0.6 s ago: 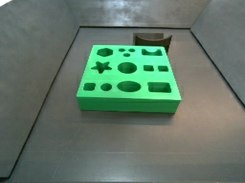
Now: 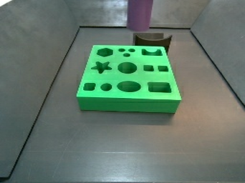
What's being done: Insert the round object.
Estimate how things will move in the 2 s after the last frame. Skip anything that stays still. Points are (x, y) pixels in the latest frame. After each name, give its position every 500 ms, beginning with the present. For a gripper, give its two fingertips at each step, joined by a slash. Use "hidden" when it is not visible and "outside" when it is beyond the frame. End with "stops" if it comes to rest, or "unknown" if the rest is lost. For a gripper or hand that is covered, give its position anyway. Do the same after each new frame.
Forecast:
purple cylinder: (140, 6) (134, 26) (129, 44) (129, 51) (129, 60)
robot gripper: outside outside (117, 40)/(141, 41) (117, 48)/(141, 48) (118, 58)/(141, 59)

